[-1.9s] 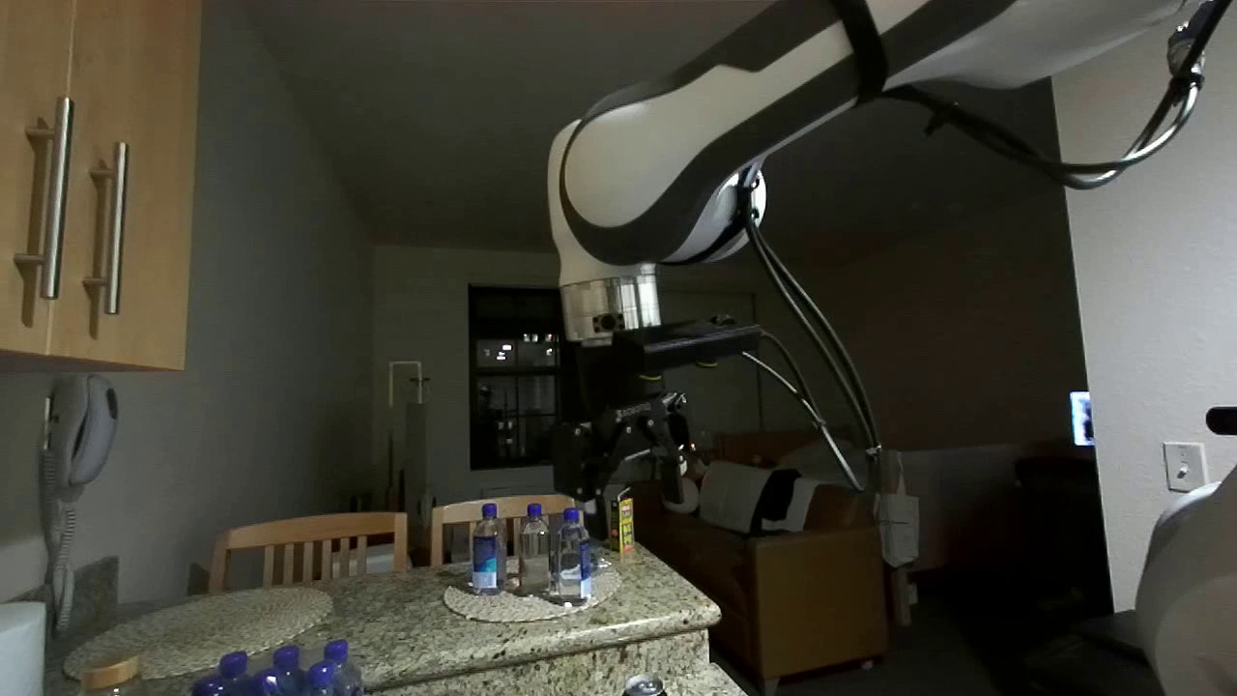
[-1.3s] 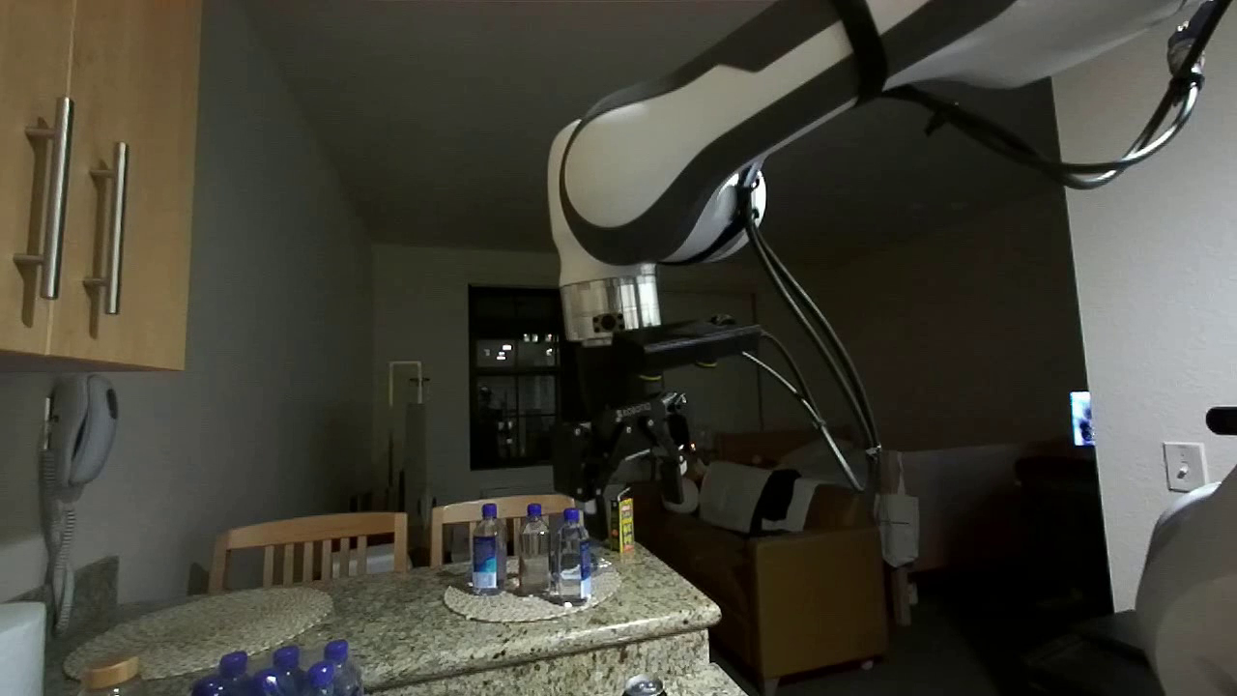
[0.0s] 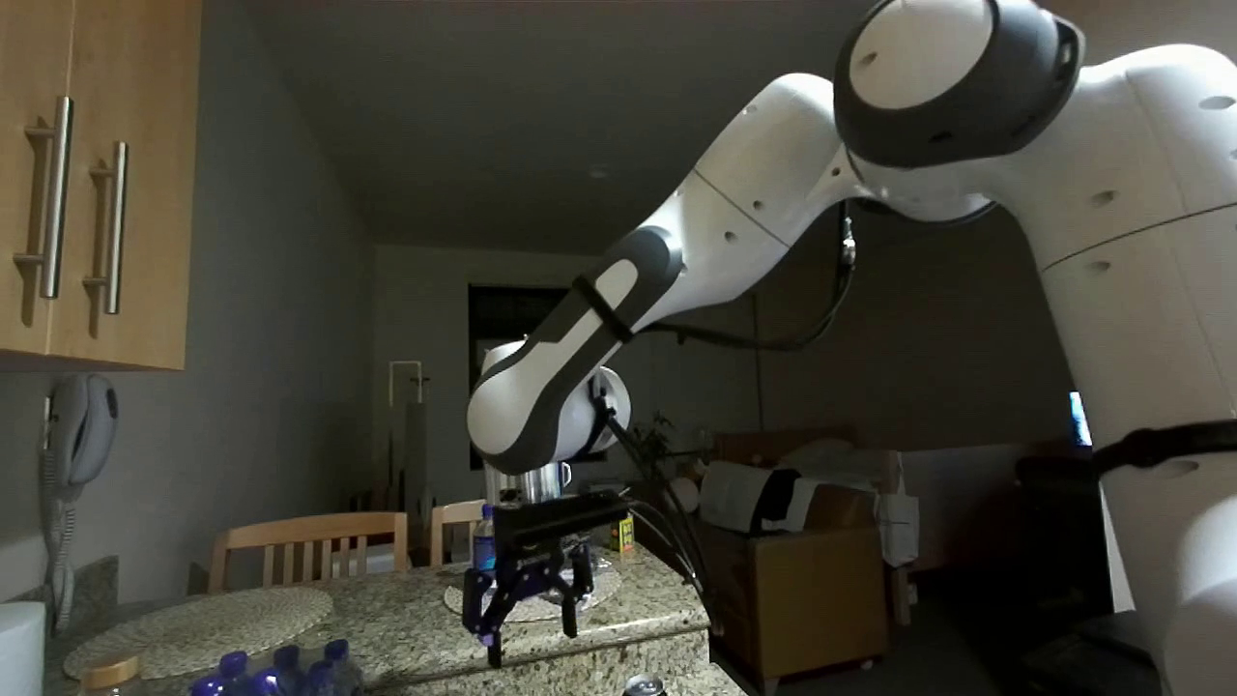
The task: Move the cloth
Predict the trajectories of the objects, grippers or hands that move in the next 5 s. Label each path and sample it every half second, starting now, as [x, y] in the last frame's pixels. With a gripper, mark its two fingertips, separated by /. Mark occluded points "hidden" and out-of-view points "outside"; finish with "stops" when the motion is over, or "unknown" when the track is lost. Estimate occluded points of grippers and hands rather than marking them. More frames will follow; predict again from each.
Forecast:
gripper: [569, 631]/[501, 659] [548, 676]/outside outside outside outside outside outside outside outside outside outside

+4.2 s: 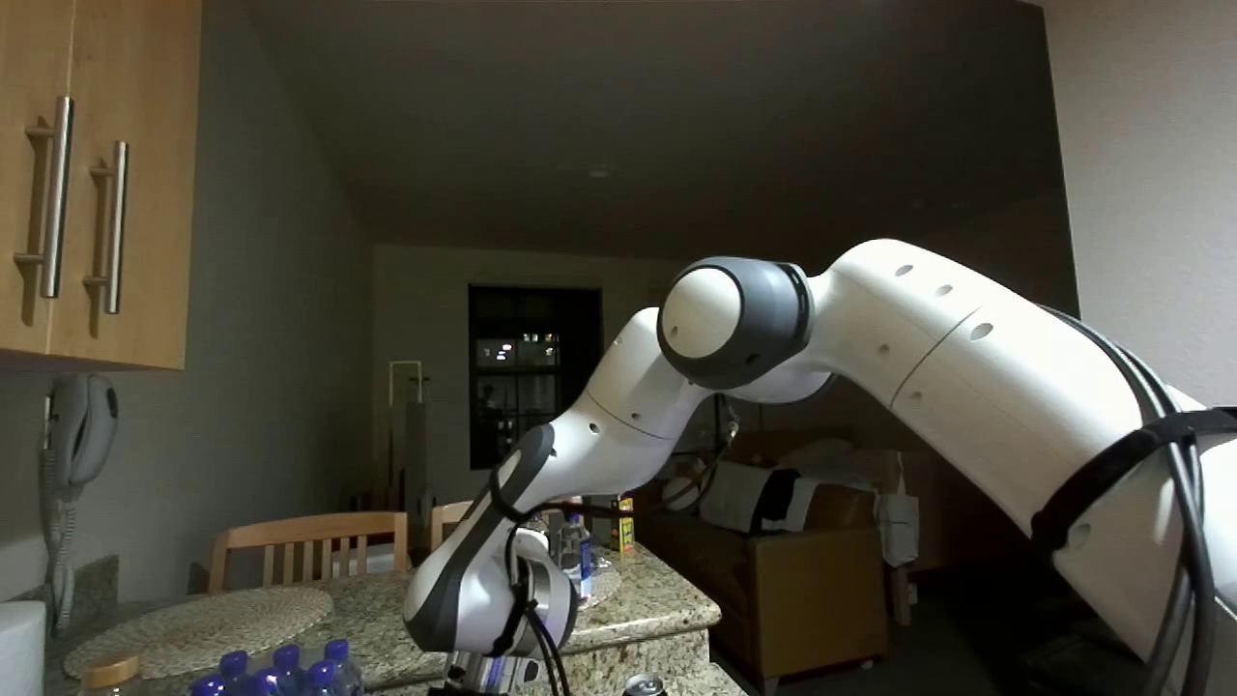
grey cloth: hidden hidden hidden hidden hidden [479, 681] [497, 659] [549, 640] [588, 627] [589, 620] [589, 613]
gripper: outside outside outside outside outside [497, 677]/[491, 676] [533, 606]/[527, 605] [581, 555]/[576, 554] [601, 519]/[597, 519] [595, 473]/[591, 472] [601, 471]/[597, 471]

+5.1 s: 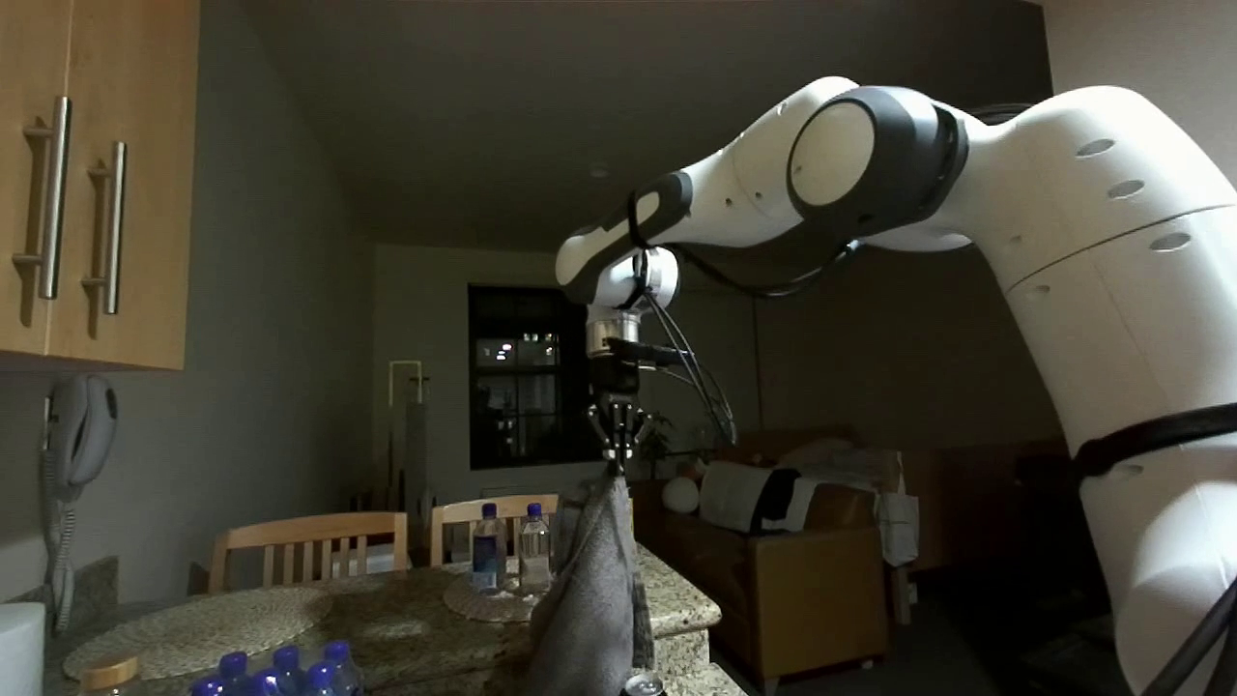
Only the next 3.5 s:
grey cloth: [590, 611] [621, 638] [652, 666] [673, 684] stops
gripper: [620, 475]/[616, 475] [695, 522]/[690, 522] [745, 594]/[739, 595] [767, 602]/[734, 607] [776, 590]/[722, 599] [771, 567]/[721, 582] [725, 535]/[676, 549] [693, 520]/[643, 530]

